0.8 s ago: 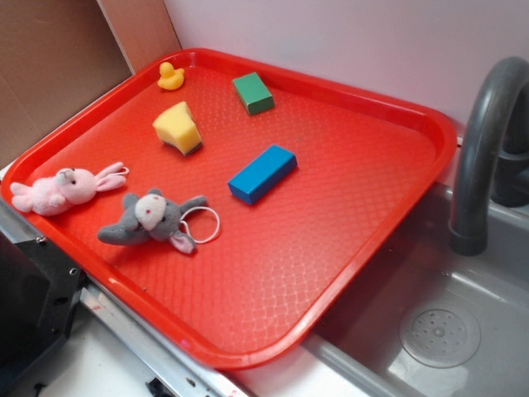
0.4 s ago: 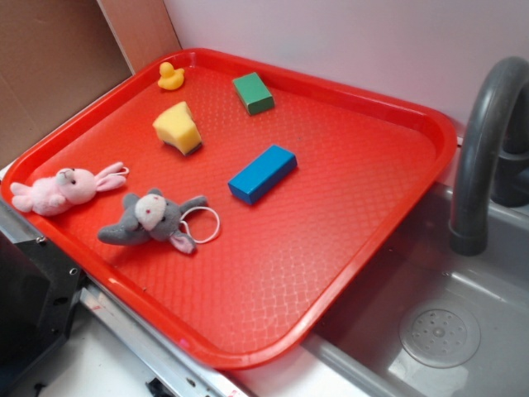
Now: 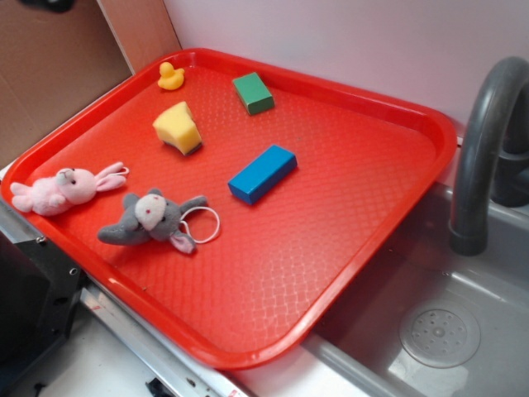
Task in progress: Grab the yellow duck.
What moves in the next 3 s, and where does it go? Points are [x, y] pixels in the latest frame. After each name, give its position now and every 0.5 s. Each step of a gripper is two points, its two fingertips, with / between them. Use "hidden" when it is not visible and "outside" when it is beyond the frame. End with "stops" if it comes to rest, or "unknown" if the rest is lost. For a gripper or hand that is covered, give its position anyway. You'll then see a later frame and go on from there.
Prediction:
robot's right gripper: outside outside [113, 31]/[167, 37] [139, 59]/[188, 64] [149, 64]/[195, 67] [168, 75]/[201, 77] [158, 75]/[187, 83]

